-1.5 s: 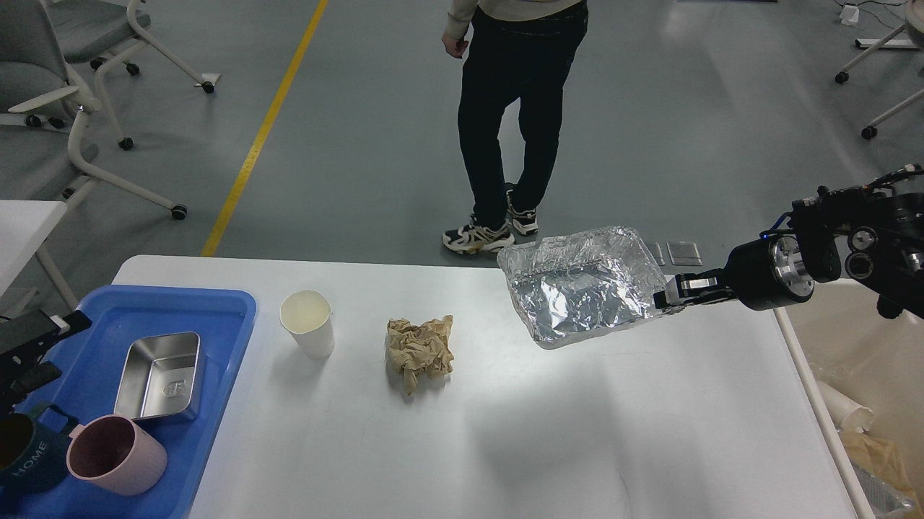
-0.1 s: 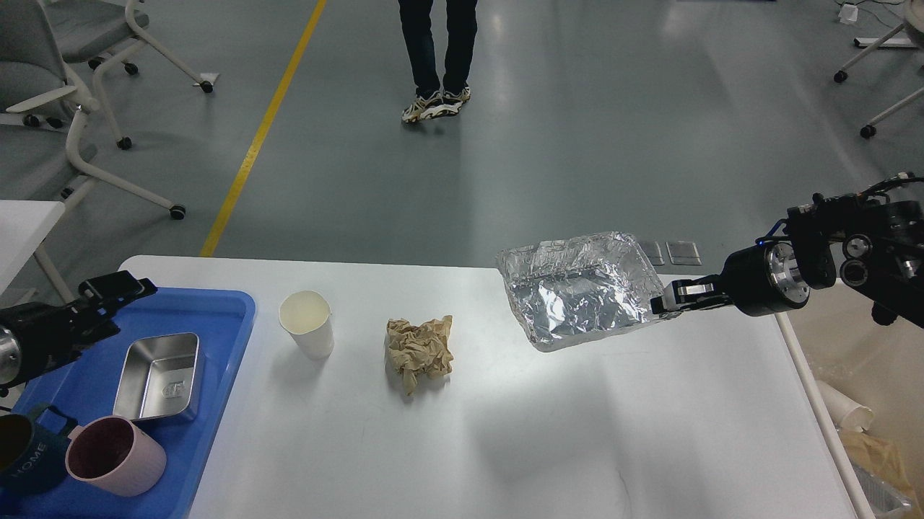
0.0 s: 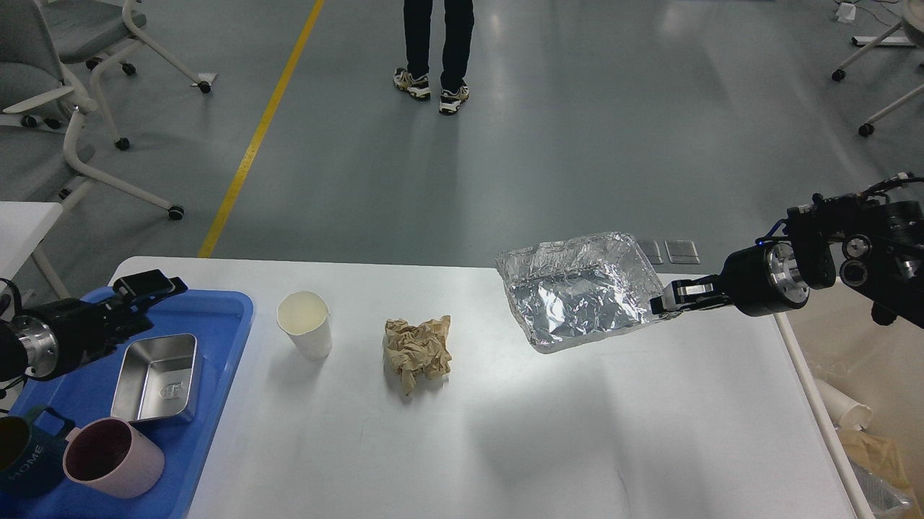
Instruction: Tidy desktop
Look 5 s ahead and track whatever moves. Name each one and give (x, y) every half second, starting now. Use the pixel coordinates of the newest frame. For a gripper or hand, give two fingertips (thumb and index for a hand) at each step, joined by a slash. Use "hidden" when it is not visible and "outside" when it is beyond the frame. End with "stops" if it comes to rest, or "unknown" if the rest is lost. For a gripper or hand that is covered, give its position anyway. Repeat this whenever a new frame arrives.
aluminum foil tray: (583, 291) (584, 289) (584, 288) (584, 287) (582, 288) (559, 290) (514, 300) (489, 313) (492, 311) (494, 302) (513, 298)
white paper cup: (309, 323) (309, 323) (309, 323) (307, 325) (309, 330) (312, 307) (303, 239) (346, 173) (437, 155) (477, 223) (493, 258)
hand on the left: outside outside outside outside (418, 22)/(415, 29) (410, 85)/(404, 93) (442, 135)/(435, 144) (480, 162)/(473, 170) (493, 196)/(486, 205) (546, 184)/(535, 193) (611, 182)/(598, 190)
hand on the right: outside outside outside outside (549, 27)/(552, 34) (555, 63)/(557, 71) (599, 121)/(598, 129) (648, 165)/(648, 176) (658, 173)/(662, 183) (729, 192)/(733, 201) (772, 194)/(778, 204)
robot's left gripper: (181, 283)/(152, 314) (246, 287)/(223, 315) (298, 305)/(276, 329) (289, 324)/(274, 340) (284, 336)/(280, 341) (293, 321)/(293, 321) (270, 252)/(270, 252) (280, 130)/(279, 131) (406, 150)/(404, 152) (445, 221)/(442, 223) (462, 249)/(458, 251)
robot's right gripper: (646, 305)/(646, 305) (646, 303)/(646, 303) (647, 303)/(647, 303) (648, 302)/(648, 302) (646, 302)/(646, 302) (631, 301)/(631, 301) (571, 311)/(571, 311) (557, 317)/(557, 317) (560, 315)/(560, 315) (561, 306)/(561, 306) (579, 301)/(579, 301)

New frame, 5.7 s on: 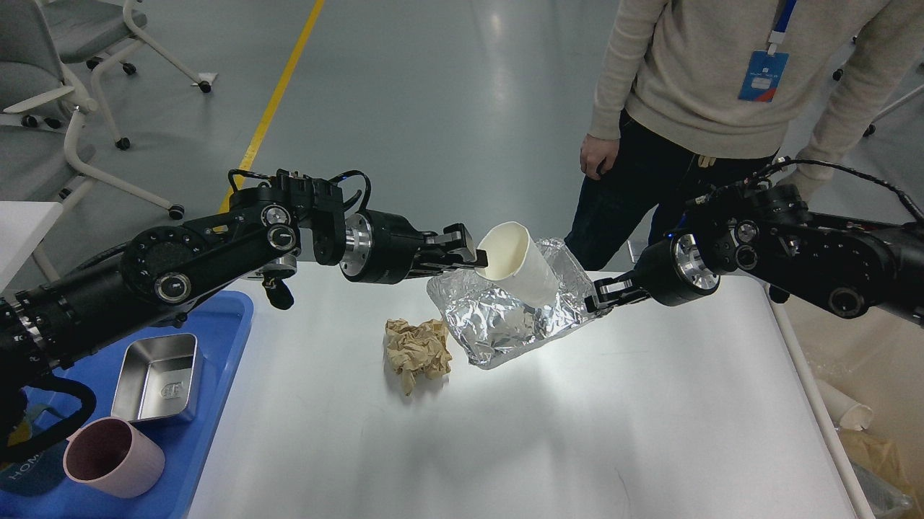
aluminum foil tray: (513, 301) (508, 298) (504, 298) (504, 297) (512, 297) (521, 295) (524, 295) (529, 295) (534, 294) (538, 294) (543, 294)
white paper cup: (518, 264) (533, 278) (528, 270) (524, 267) (525, 308) (534, 313) (538, 313) (543, 312) (549, 311) (551, 306) (554, 301)
hand on the left: (606, 170)/(598, 179) (598, 159)/(589, 169) (605, 170)/(595, 180) (605, 170)/(595, 180) (604, 170)/(594, 180) (587, 172)/(577, 183) (531, 162)/(524, 171) (496, 156)/(490, 165) (498, 160)/(492, 169) (490, 157)/(485, 166) (482, 154)/(478, 162)
hand on the right: outside outside outside outside outside outside (664, 186)/(666, 196) (653, 178)/(656, 188) (645, 174)/(650, 185) stops
robot's left gripper: (485, 256)/(481, 258) (500, 259)/(493, 262) (517, 227)/(495, 240) (511, 210)/(490, 225) (505, 177)/(485, 195) (422, 184)/(403, 202) (325, 245)/(305, 263) (242, 245)/(218, 262) (243, 265)/(218, 280) (323, 293)/(301, 311) (365, 317)/(334, 348)
robot's right gripper: (583, 304)/(583, 304) (578, 302)/(578, 302) (576, 303)/(576, 303) (576, 302)/(576, 302) (582, 300)/(582, 300) (588, 302)/(588, 302) (594, 304)/(594, 304) (599, 304)/(599, 304) (603, 305)/(603, 305) (611, 305)/(611, 305) (615, 306)/(615, 306)

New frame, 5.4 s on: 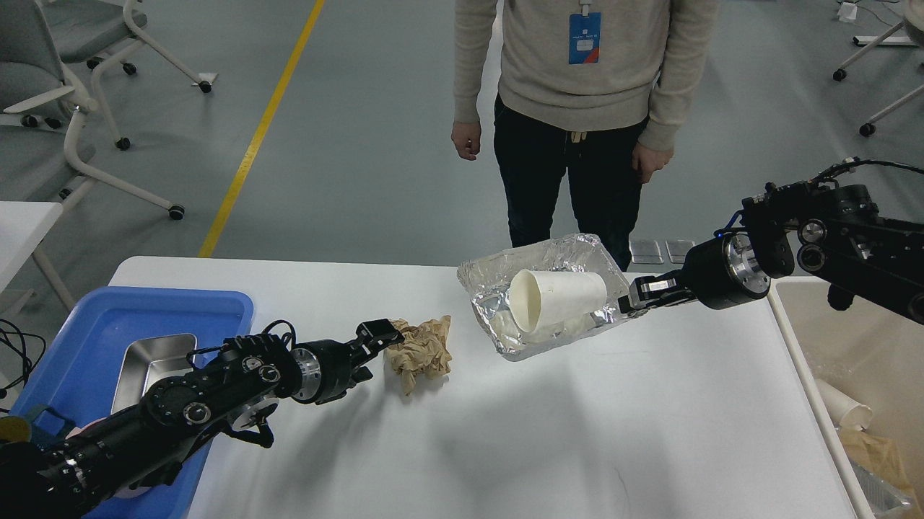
crumpled brown paper: (419, 352) (421, 350) (419, 348) (414, 332) (369, 297) (283, 241) (261, 201) (354, 180) (465, 212) (513, 266) (514, 279)
robot's left gripper: (395, 335)/(366, 368) (419, 332)/(394, 366) (424, 355)/(412, 368) (415, 360)/(415, 360) (370, 326)/(370, 326) (270, 268)/(269, 268) (229, 236)/(228, 236) (335, 193)/(335, 194) (456, 232)/(455, 232) (493, 284)/(491, 285) (504, 284)/(465, 290)

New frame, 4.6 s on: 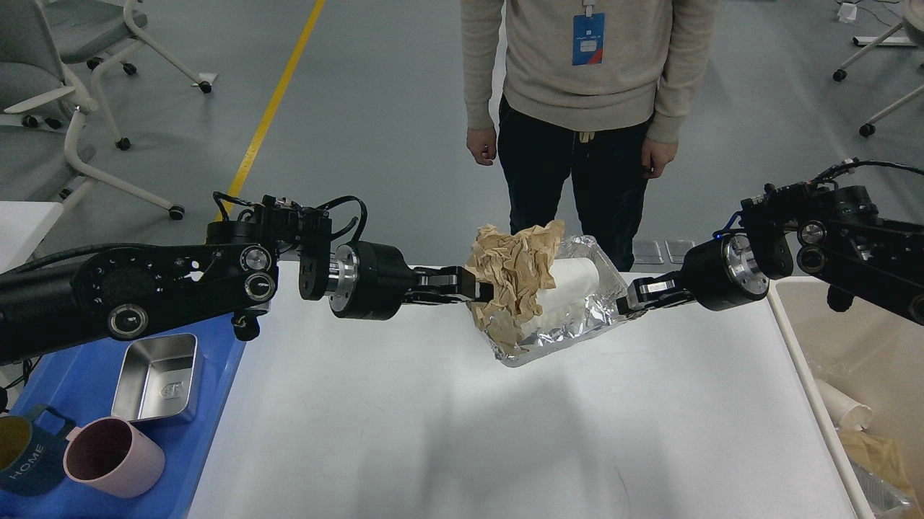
aluminum foil tray: (543, 298) (543, 298) (541, 300) (538, 299) (545, 296) (595, 273) (693, 227) (795, 216) (841, 260) (872, 316) (877, 388)
white paper cup: (552, 287) (552, 287) (550, 288) (548, 287) (553, 284) (601, 262) (704, 221) (809, 214) (855, 257) (885, 311) hidden
crumpled brown paper: (515, 277) (514, 280) (504, 288) (500, 284) (501, 279) (551, 244) (665, 181) (776, 158) (824, 200) (854, 258) (847, 341)
hand on the left: (494, 157)/(488, 166) (492, 156)/(487, 163) (488, 154)/(482, 163) (486, 153)/(480, 162) (486, 154)/(480, 162) (493, 160)/(487, 170) (526, 159)/(519, 168) (591, 139)/(580, 148) (605, 121)/(595, 129) (604, 105)/(596, 112) (618, 96)/(611, 105)
hand on the right: (644, 167)/(647, 177) (641, 167)/(644, 177) (635, 164)/(640, 174) (635, 163)/(640, 174) (637, 163)/(642, 173) (649, 152)/(651, 162) outside (755, 130)/(758, 140) (761, 131)/(764, 141) (769, 133)/(771, 143) (791, 146)/(793, 156)
robot's left gripper: (493, 291)/(489, 292) (505, 275)/(462, 283) (501, 249)/(457, 260) (495, 241)/(450, 254) (438, 147)/(401, 181) (248, 40)/(264, 107) (186, 112)/(223, 173) (163, 171)/(207, 220) (187, 201)/(236, 241) (165, 200)/(219, 237) (181, 208)/(234, 243)
robot's right gripper: (613, 305)/(613, 305) (613, 306)/(613, 306) (614, 304)/(614, 304) (610, 306)/(610, 306) (613, 304)/(613, 304) (644, 291)/(644, 291) (735, 274)/(735, 274) (843, 257)/(843, 257) (900, 305)/(900, 305) outside outside

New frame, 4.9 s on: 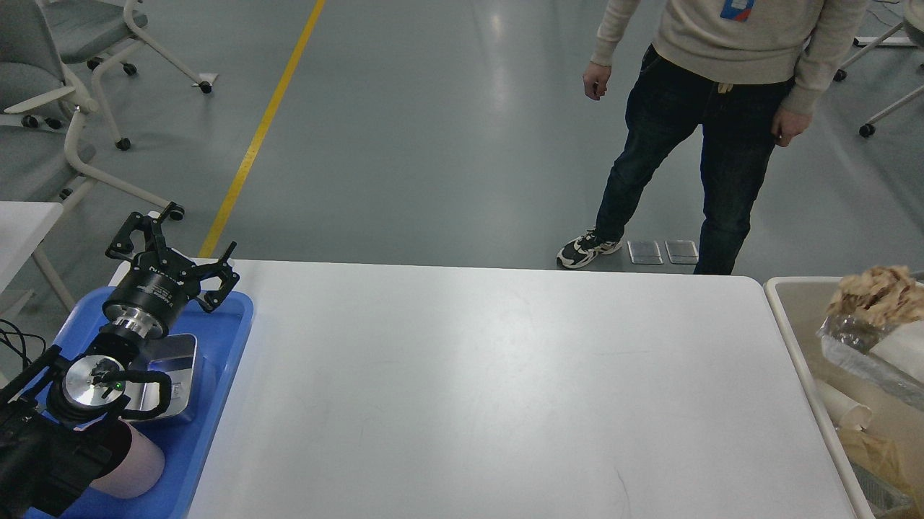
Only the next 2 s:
aluminum foil tray: (895, 359) (866, 392) (855, 393) (850, 392) hidden
hand on the left: (603, 92)/(596, 99) (645, 110)/(637, 119) (680, 129)/(671, 138) (697, 143)/(686, 152) (717, 158)/(705, 166)
hand on the right: (775, 134)/(777, 144) (805, 161)/(805, 171) (821, 180)/(820, 190) (838, 233)/(839, 245) (880, 362)/(888, 381)
robot's left gripper: (180, 207)/(234, 242) (177, 207)/(231, 242) (177, 204)/(231, 240) (172, 215)/(226, 250) (167, 224)/(222, 257)
robot's right gripper: outside outside outside (798, 160)/(758, 209) (728, 127)/(664, 158)

